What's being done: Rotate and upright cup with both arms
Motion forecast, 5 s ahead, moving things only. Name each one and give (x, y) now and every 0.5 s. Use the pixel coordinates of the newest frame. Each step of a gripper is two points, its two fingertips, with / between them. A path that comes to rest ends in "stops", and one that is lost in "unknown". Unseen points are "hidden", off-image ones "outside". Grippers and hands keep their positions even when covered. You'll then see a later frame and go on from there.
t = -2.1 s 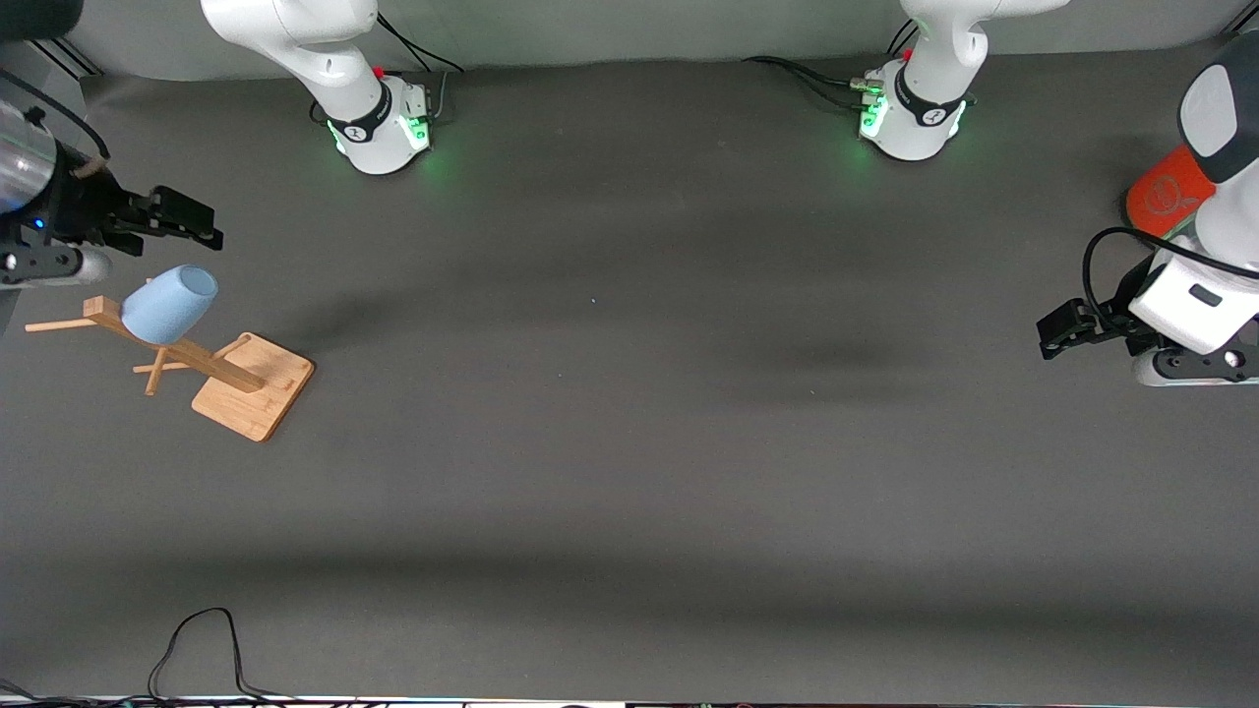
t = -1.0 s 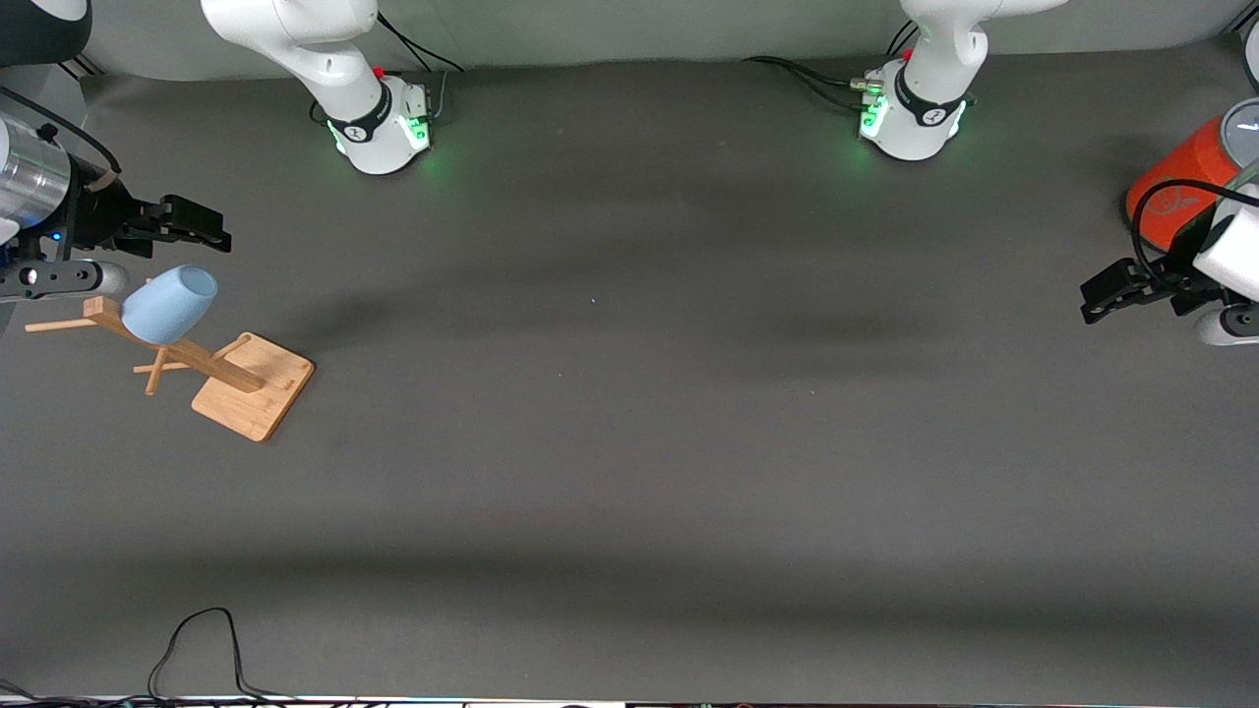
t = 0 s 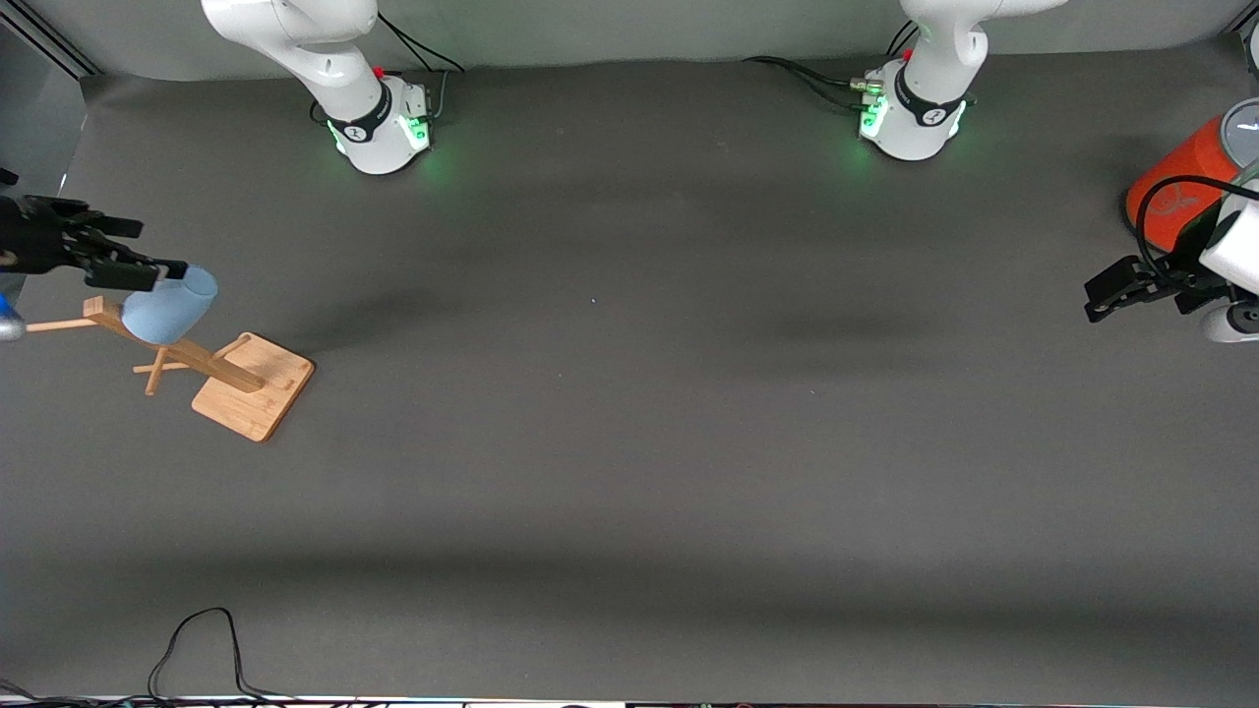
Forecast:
light blue cup: (169, 305) (169, 305) (169, 305) (168, 306) (166, 308) (164, 308) (161, 302) (173, 288) (212, 273) (285, 272) (411, 298)
robot's left gripper: (1093, 315)/(1177, 307) (1092, 316)/(1177, 308) (1101, 317)/(1185, 308) (1103, 320)/(1186, 310) (1091, 322)/(1173, 314) (1088, 325)/(1170, 317) (1086, 325)/(1169, 317) (1103, 334)/(1186, 325) (1127, 330)/(1211, 319) (1126, 327)/(1210, 315) (1122, 313)/(1205, 302)
robot's right gripper: (146, 230)/(187, 269) (173, 241)/(212, 288) (175, 251)/(213, 299) (180, 263)/(218, 309) (184, 273)/(217, 311) (183, 274)/(212, 307) (180, 266)/(209, 298) (187, 249)/(214, 283) (220, 231)/(247, 265) (290, 227)/(324, 255) (461, 284)/(500, 303)

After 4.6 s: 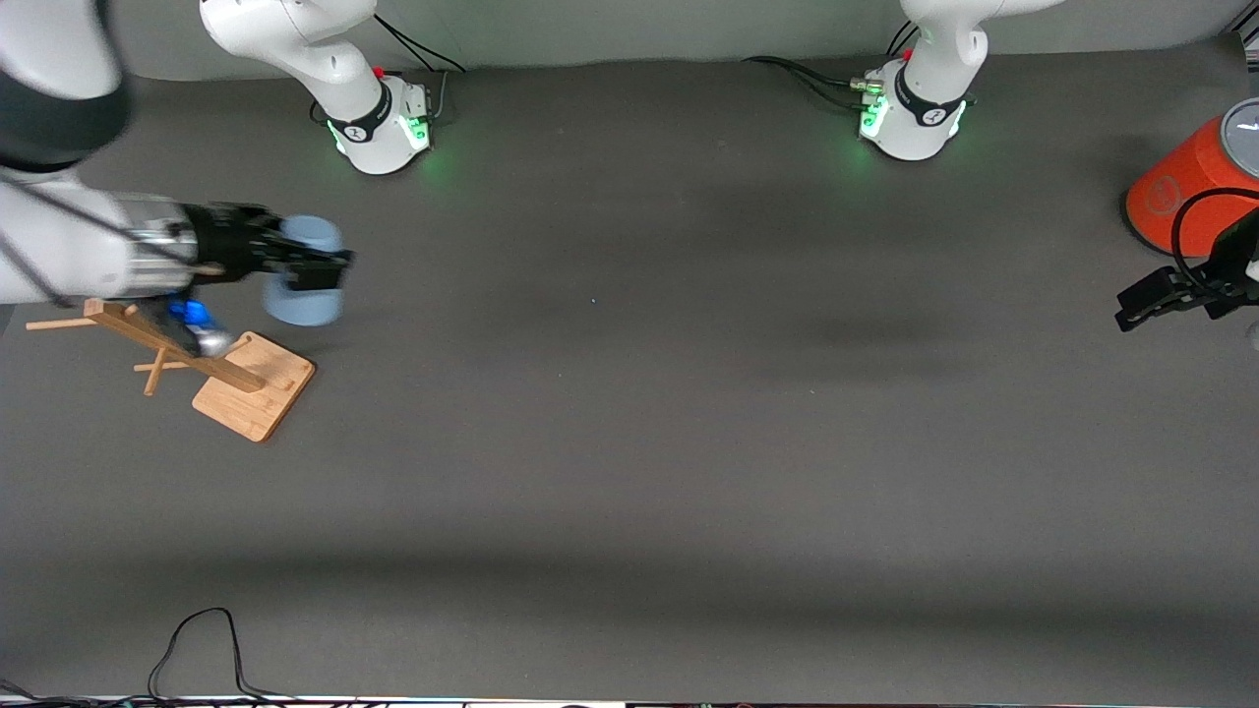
light blue cup: (305, 271) (451, 309) (596, 346) (692, 369) (693, 369) (698, 363) (696, 356) (683, 356) (677, 356) stops
robot's left gripper: (1124, 324)/(1207, 312) (1123, 312)/(1206, 300) (1122, 312)/(1206, 300) (1121, 312)/(1205, 300) (1113, 312)/(1196, 301) (1106, 314)/(1187, 301) (1090, 320)/(1161, 295) (1009, 346)/(1046, 293) (827, 405)/(851, 345) (712, 380)/(732, 327) (677, 384)/(694, 334)
robot's right gripper: (328, 235)/(363, 261) (508, 302)/(547, 320) (653, 337)/(690, 354) (677, 351)/(716, 354) (658, 371)/(691, 359) (671, 356)/(702, 341) (664, 356)/(709, 335) (608, 346)/(663, 326) (435, 313)/(503, 295) (279, 300)/(353, 291) (188, 273)/(263, 266)

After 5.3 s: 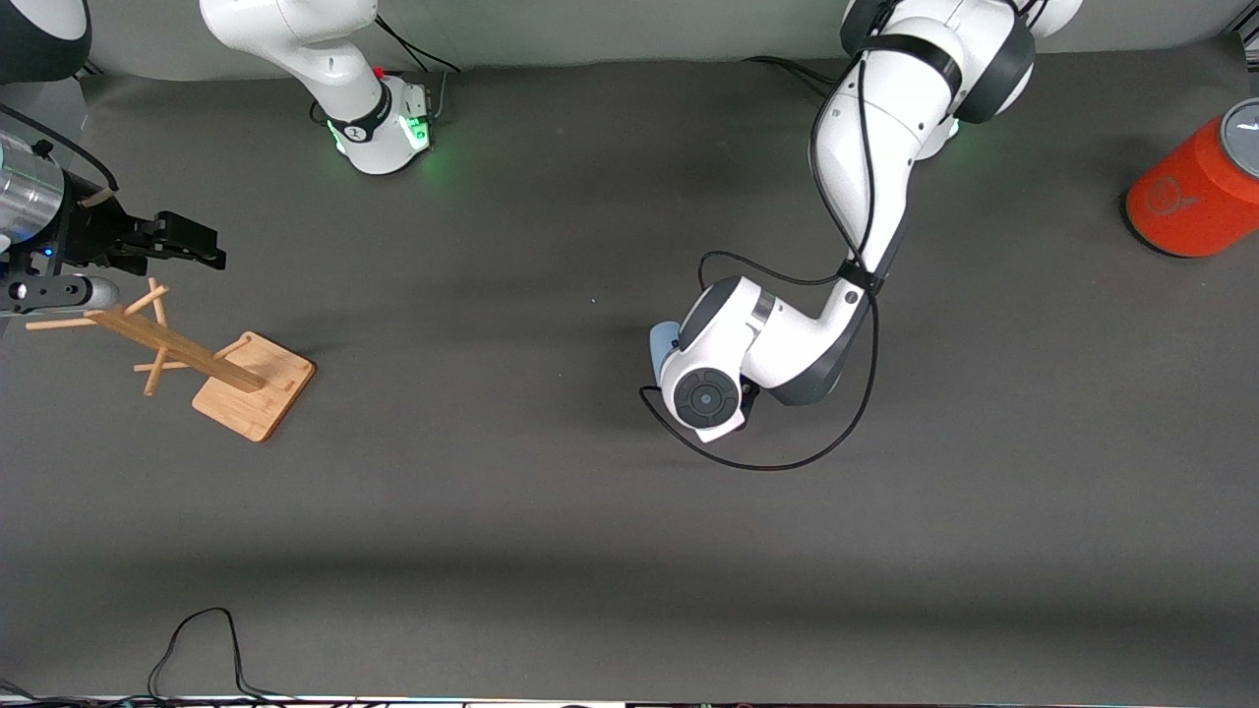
light blue cup: (671, 356) (668, 354) (662, 368) (655, 373) (639, 354) (642, 339) stops
robot's left gripper: (675, 378)/(688, 334) (684, 354)/(687, 344) (679, 354)/(680, 350) (668, 351)/(667, 347) (648, 333)/(648, 322) (649, 348)/(651, 301) (651, 338)/(667, 284) (734, 373)/(777, 328) (946, 367)/(1019, 342) (1105, 301)/(1190, 291) (1095, 277)/(1182, 272)
robot's right gripper: (148, 267)/(220, 262) (150, 264)/(223, 259) (130, 264)/(203, 260) (126, 286)/(200, 282) (130, 298)/(206, 293) (128, 295)/(203, 290) (126, 295)/(201, 290) (119, 295)/(195, 291) stops

